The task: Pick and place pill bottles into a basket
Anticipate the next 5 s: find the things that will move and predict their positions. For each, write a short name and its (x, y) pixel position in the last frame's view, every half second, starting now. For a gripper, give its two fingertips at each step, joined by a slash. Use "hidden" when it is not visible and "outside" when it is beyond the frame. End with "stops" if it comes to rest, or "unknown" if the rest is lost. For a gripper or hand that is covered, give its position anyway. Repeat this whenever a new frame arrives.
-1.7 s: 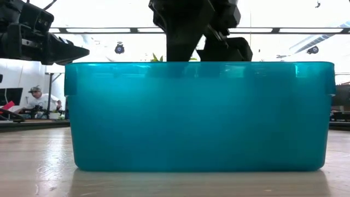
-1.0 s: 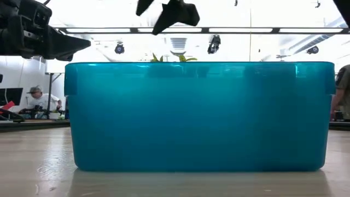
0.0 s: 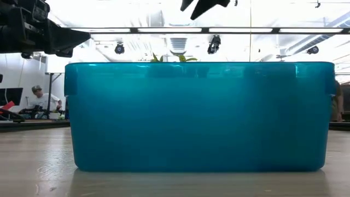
robot's left gripper: (88, 38)/(88, 38) (88, 38)/(88, 38) (88, 38)/(88, 38) (88, 38)/(88, 38) (88, 38)/(88, 38) (88, 38)/(88, 38) (88, 38)/(88, 38) (88, 38)/(88, 38) (88, 37)/(88, 37) (88, 29)/(88, 29) (85, 17)/(85, 17)
robot's right gripper: (183, 10)/(192, 18) outside outside outside/(237, 7) (263, 1)/(251, 16) (275, 11)/(263, 24) (281, 24)/(268, 35) (286, 29)/(273, 39) (287, 26)/(274, 37) stops

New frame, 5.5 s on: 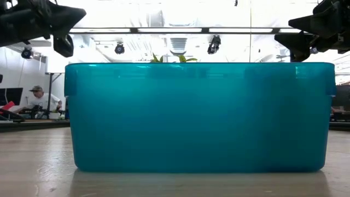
robot's left gripper: (85, 14)/(85, 13) outside outside outside outside (128, 34)/(128, 25) (137, 55)/(135, 49) (142, 76)/(139, 72) (148, 86)/(144, 83) (148, 98)/(144, 95) (146, 105)/(142, 102)

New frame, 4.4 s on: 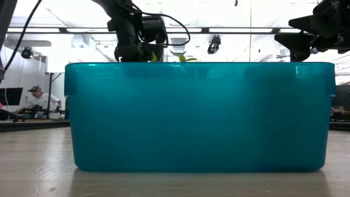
white pill bottle: hidden hidden hidden hidden hidden hidden (147, 54) (151, 28) (155, 15) (156, 23) (164, 8)
robot's left gripper: (148, 96)/(144, 93) (147, 104)/(142, 101) (149, 106)/(145, 103) (149, 112)/(146, 110) (149, 111)/(147, 110) (151, 100)/(149, 99) (152, 63)/(151, 59) (157, 9)/outside (162, 7)/outside (164, 16)/(157, 3) outside

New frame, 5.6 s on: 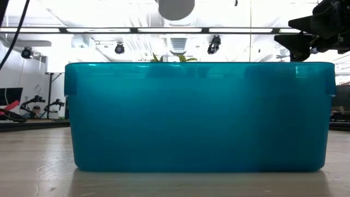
white pill bottle: (176, 2) (176, 12) (181, 15) (186, 18) (196, 19) (201, 24) (188, 48) (184, 65) (193, 72) (198, 81) (198, 105)
robot's left gripper: outside outside outside outside outside outside (209, 3)/outside (215, 35)/(193, 33) (228, 34)/(202, 31) (227, 43)/(202, 40) (226, 75)/(203, 74)

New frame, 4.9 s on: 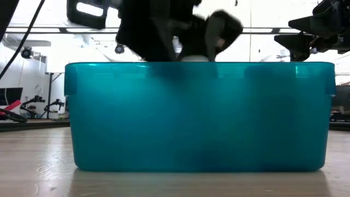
white pill bottle: (197, 103) (201, 113) (199, 113) (202, 105) (202, 106) (203, 112) (203, 116) stops
robot's left gripper: (226, 65)/(203, 63) (230, 75)/(207, 73) (228, 76)/(199, 72) (231, 64)/(204, 59) (233, 62)/(205, 55) (236, 64)/(202, 55) (233, 41)/(203, 28) (208, 32)/(190, 23) (183, 36)/(170, 28) (162, 45)/(148, 37) (169, 48)/(157, 39)

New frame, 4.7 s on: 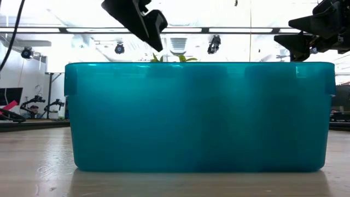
robot's left gripper: (164, 41)/(152, 32) (179, 43)/(169, 33) (180, 56)/(169, 46) (187, 77)/(177, 69) (189, 87)/(180, 80) (191, 88)/(183, 81) (192, 86)/(186, 80) (192, 86)/(186, 81) (191, 86)/(185, 80) (196, 78)/(187, 71) (188, 66)/(174, 61)

